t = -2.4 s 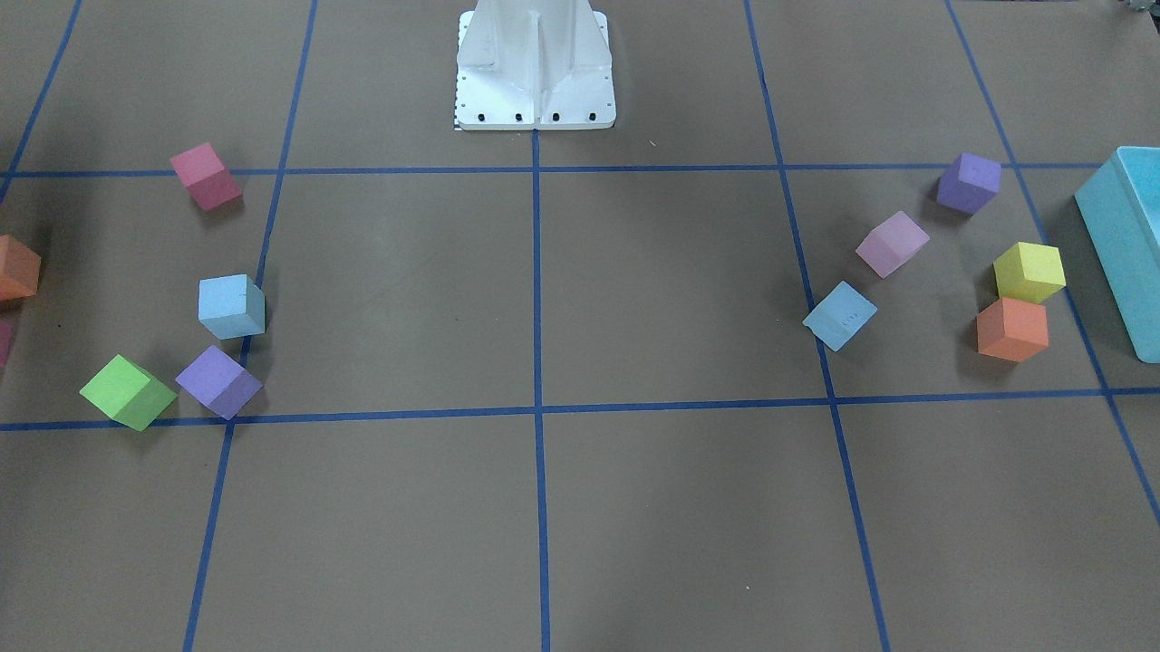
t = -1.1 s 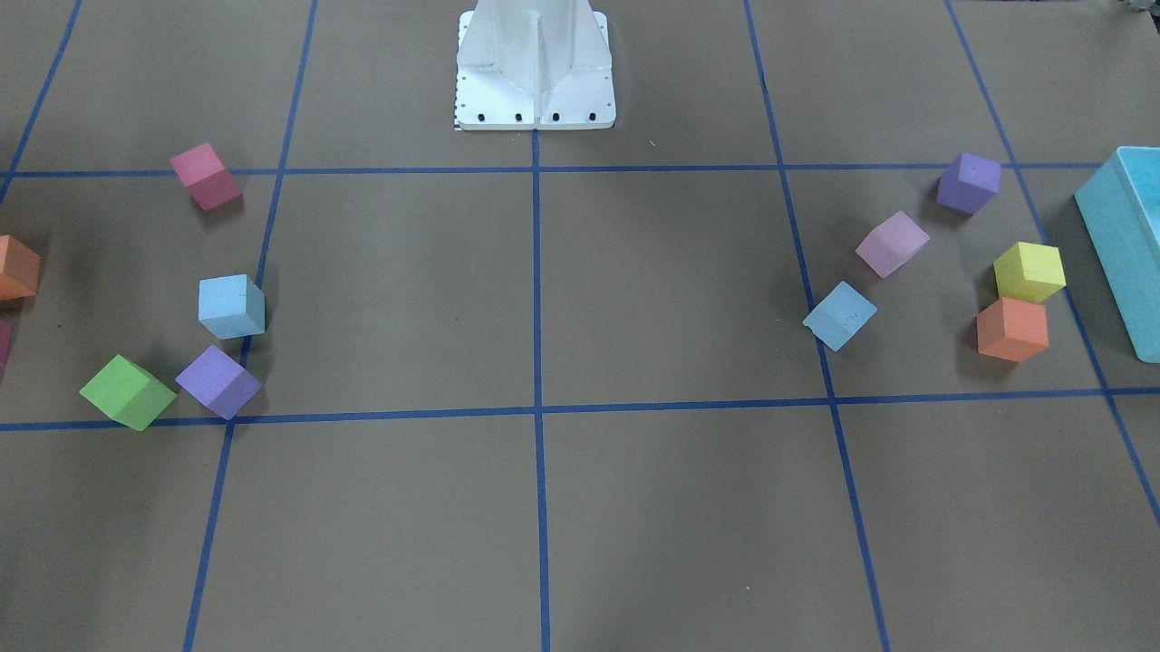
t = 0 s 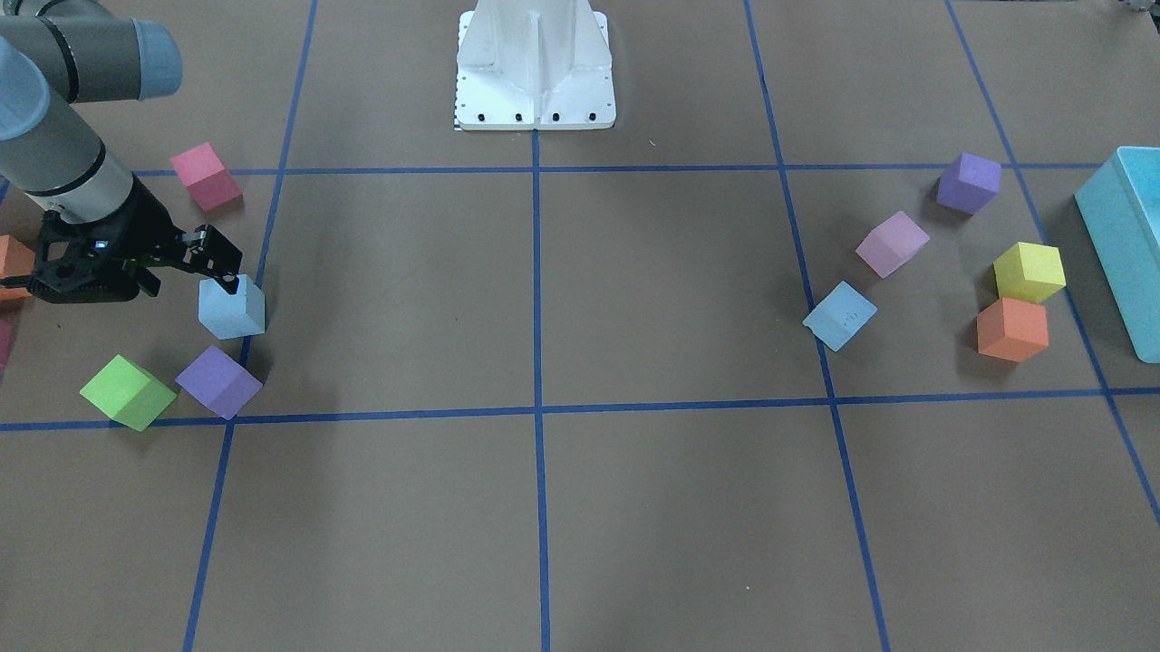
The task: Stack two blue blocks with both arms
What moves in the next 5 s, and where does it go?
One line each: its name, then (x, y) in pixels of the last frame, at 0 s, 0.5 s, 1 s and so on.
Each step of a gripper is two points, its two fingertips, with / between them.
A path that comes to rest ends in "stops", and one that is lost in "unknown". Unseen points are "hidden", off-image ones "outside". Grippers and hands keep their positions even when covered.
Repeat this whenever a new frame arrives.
light blue block: (232, 306) (232, 306) (232, 306) (232, 306) (232, 306) (232, 306) (232, 306) (232, 306) (240, 304) (249, 302) (275, 300)
robot's right gripper: (233, 289)/(160, 291) (242, 288)/(169, 294) (243, 289)/(170, 297) (254, 292)/(182, 301) (251, 293)/(180, 304) (253, 303)/(182, 314) (257, 313)/(188, 322) (262, 310)/(195, 319) (268, 308)/(211, 317) (270, 306)/(224, 314) (279, 299)/(238, 307)

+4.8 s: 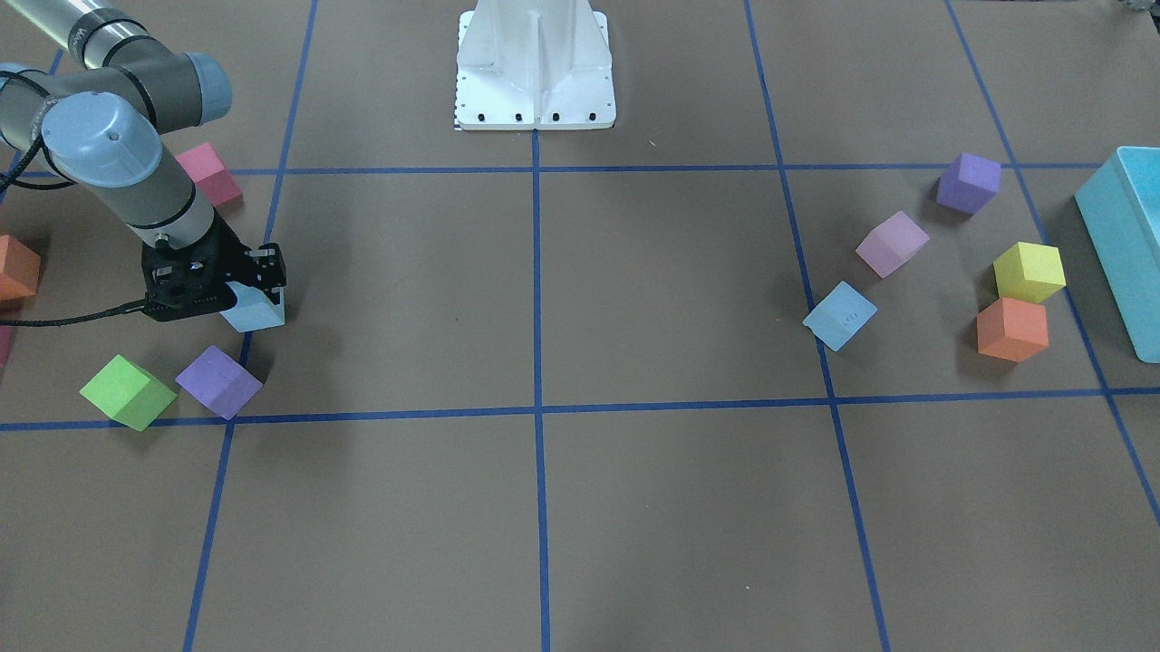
light blue block: (254, 301) (304, 298) (354, 295) (405, 294) (459, 298) (507, 299) (528, 289) stops
robot's right gripper: (275, 301)/(231, 309) (307, 300)/(262, 307) (355, 293)/(311, 299) (428, 297)/(384, 299) (491, 313)/(449, 314) (525, 303)/(484, 304) (549, 290)/(509, 291) (554, 291)/(513, 292) (553, 291)/(512, 291) (559, 290)/(507, 290) (560, 279)/(496, 280)

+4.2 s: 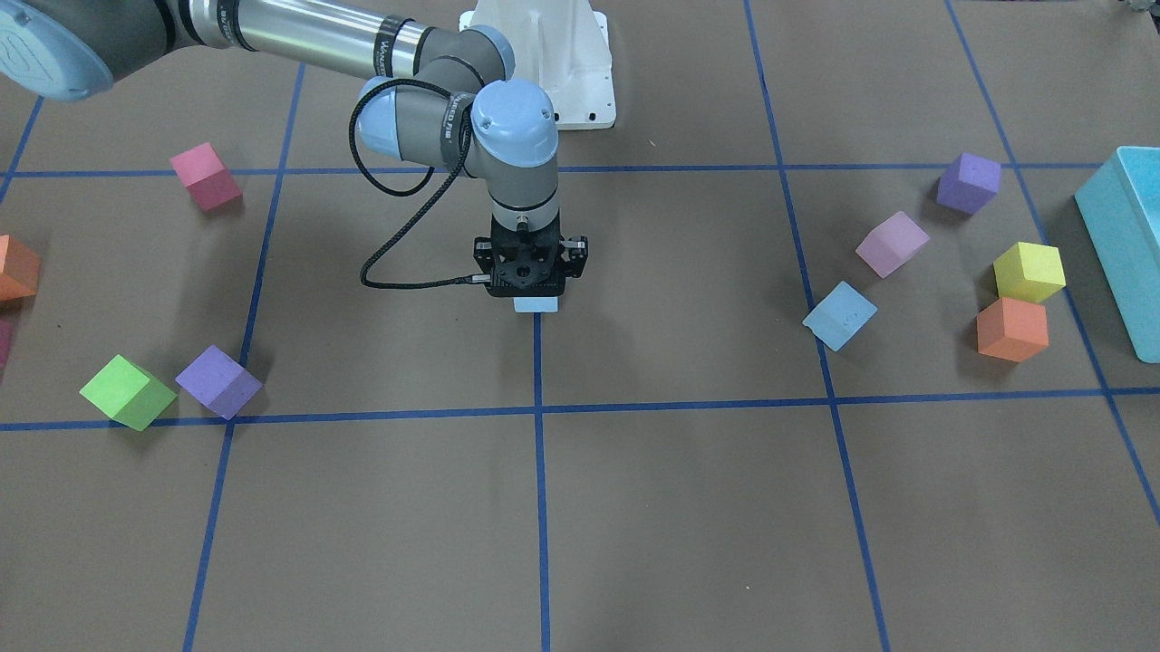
robot's left gripper: outside outside outside (1131, 295)/(1061, 303) (1001, 293)/(940, 313) (910, 293)/(857, 316) (893, 299)/(842, 322) (886, 306)/(835, 330) (885, 307)/(835, 333) (875, 301)/(827, 329) (868, 297)/(821, 325)
robot's right gripper: (555, 290)/(513, 291) (563, 287)/(501, 288) (535, 271)/(467, 273) (386, 279)/(312, 283) (284, 293)/(205, 300) (267, 297)/(187, 304) stops

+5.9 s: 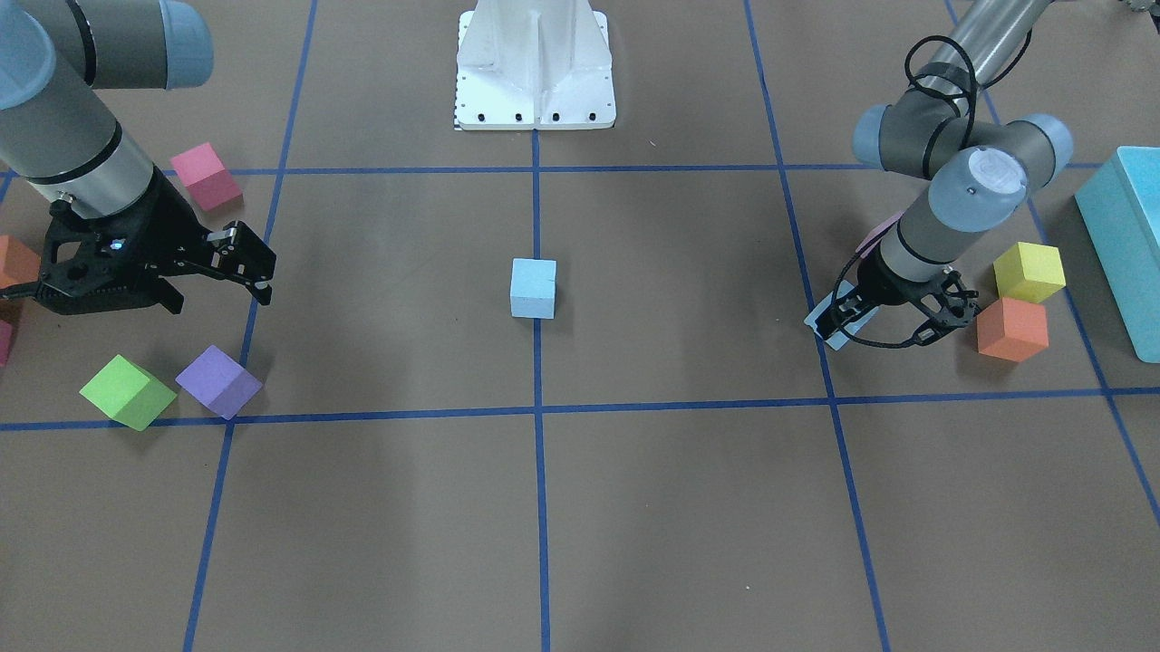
light blue block: (839, 315) (838, 315) (811, 308) (780, 301) (750, 293) (693, 285) (627, 277) (581, 278) (556, 273) (539, 265) (535, 262)
robot's left gripper: (865, 309)/(822, 334) (852, 313)/(819, 333) (847, 315)/(821, 332) (843, 313)/(818, 328) (778, 296)/(749, 306) (689, 280)/(651, 285) (642, 279)/(600, 278) (594, 292)/(553, 292) (574, 281)/(535, 280) (560, 272)/(522, 270) (553, 268)/(515, 265)
robot's right gripper: (265, 300)/(184, 308) (264, 300)/(182, 309) (262, 301)/(180, 310) (260, 301)/(177, 310) (252, 300)/(170, 309) (243, 300)/(160, 307) (236, 296)/(154, 303) stops

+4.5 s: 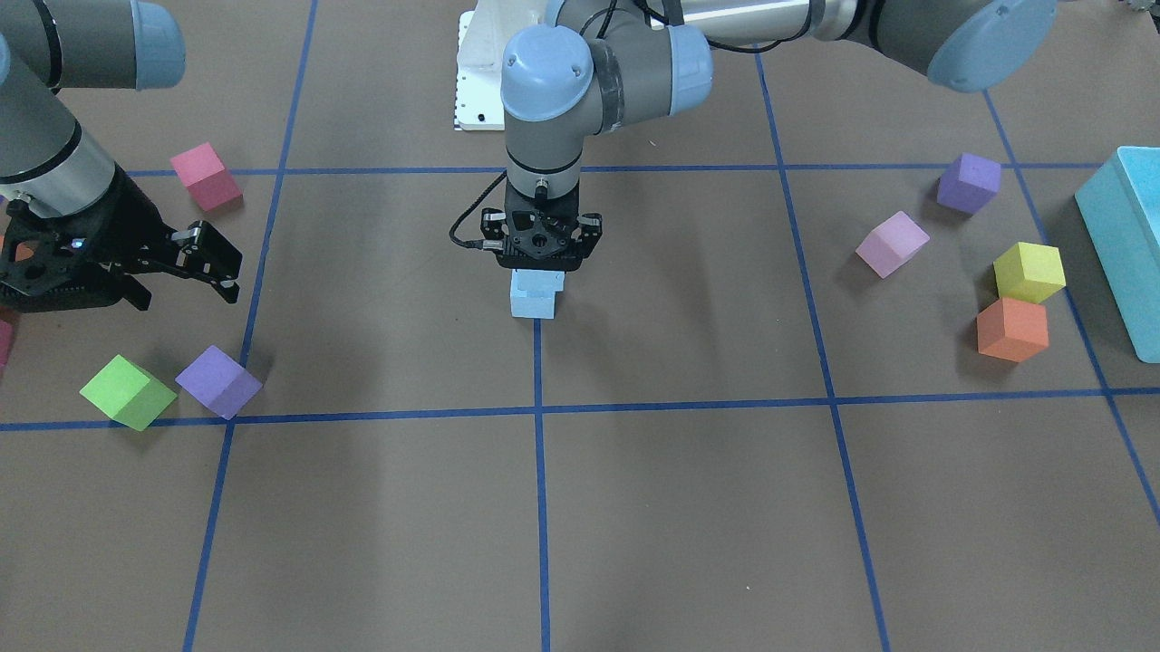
robot's left gripper: (560, 272)/(521, 270) (553, 268)/(515, 265) (554, 271)/(516, 267) (554, 271)/(516, 267) (549, 275)/(512, 270) (550, 276)/(513, 271) (556, 277)/(517, 273) (561, 276)/(510, 269) (560, 270)/(504, 263) (571, 271)/(503, 262) (683, 276)/(611, 265)
robot's right gripper: (233, 298)/(151, 304) (233, 298)/(152, 304) (234, 298)/(152, 304) (234, 297)/(153, 304) (234, 298)/(152, 304) (233, 298)/(152, 305) (233, 299)/(151, 305) (233, 299)/(151, 305) (233, 299)/(152, 305) (234, 298)/(153, 305) (198, 302)/(114, 309)

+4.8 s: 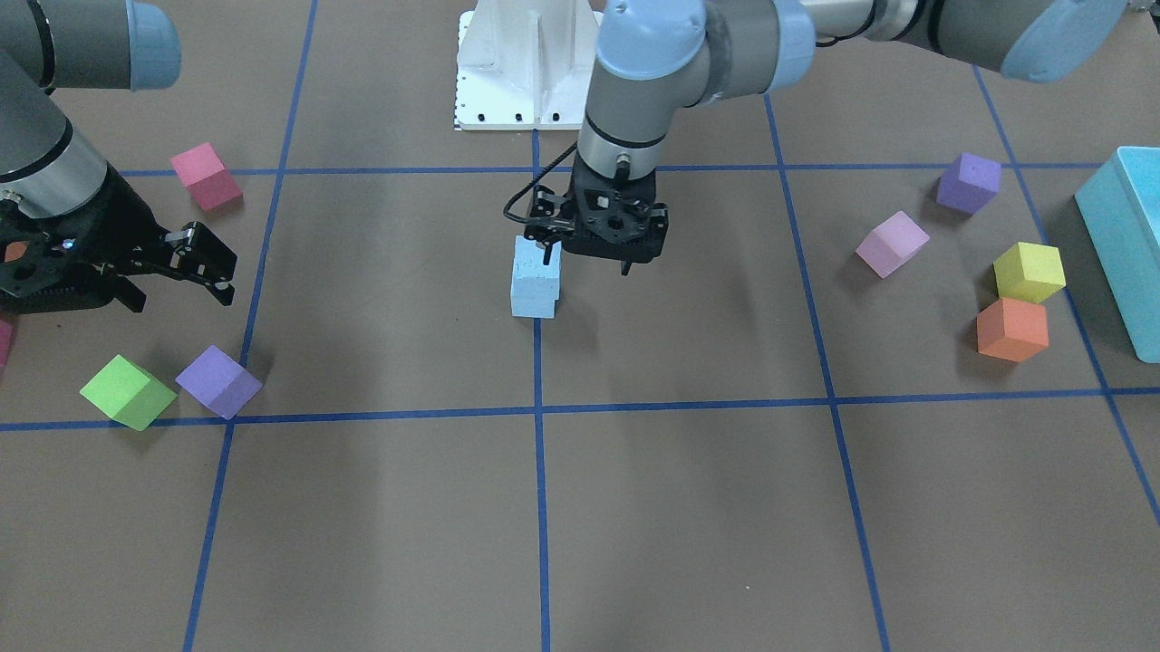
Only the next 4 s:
robot's left gripper: (618, 273)/(548, 263) (779, 284)/(703, 269) (990, 296)/(901, 276) (1150, 290)/(1057, 272) outside/(1149, 253) outside outside outside outside
robot's right gripper: (226, 300)/(144, 306) (107, 310)/(18, 320) outside outside outside outside outside outside outside

